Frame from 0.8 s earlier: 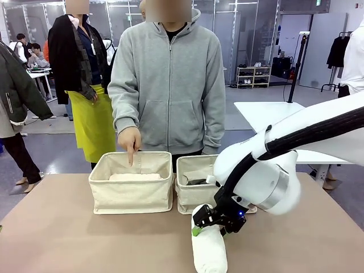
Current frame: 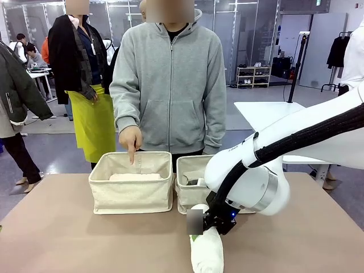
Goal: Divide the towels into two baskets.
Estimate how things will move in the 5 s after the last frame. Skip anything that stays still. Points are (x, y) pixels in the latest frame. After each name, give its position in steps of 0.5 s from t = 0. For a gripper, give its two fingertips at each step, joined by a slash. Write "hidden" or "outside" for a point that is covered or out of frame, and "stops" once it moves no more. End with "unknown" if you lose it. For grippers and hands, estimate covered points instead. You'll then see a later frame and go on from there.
rolled white towel: (206, 242) (215, 224) (225, 208) (227, 202) (224, 200) (193, 180) (155, 160) (138, 157) (139, 159) (139, 166) (141, 170)
robot's right gripper: (204, 242)/(195, 242) (205, 230)/(196, 230) (220, 205)/(214, 211) (215, 202)/(216, 211) (217, 204)/(217, 213) (188, 177)/(190, 185) (148, 164)/(148, 171) (135, 155)/(135, 162) (135, 157)/(135, 164) (135, 162)/(136, 176) (135, 160)/(136, 176)

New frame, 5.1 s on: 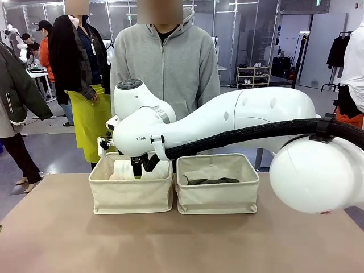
robot's right gripper: (135, 159)/(137, 176) (136, 157)/(138, 175) (136, 157)/(138, 175) (136, 157)/(138, 175) (140, 144)/(138, 162) (173, 162)/(163, 176) (221, 165)/(213, 166) (297, 198)/(293, 188) outside outside outside

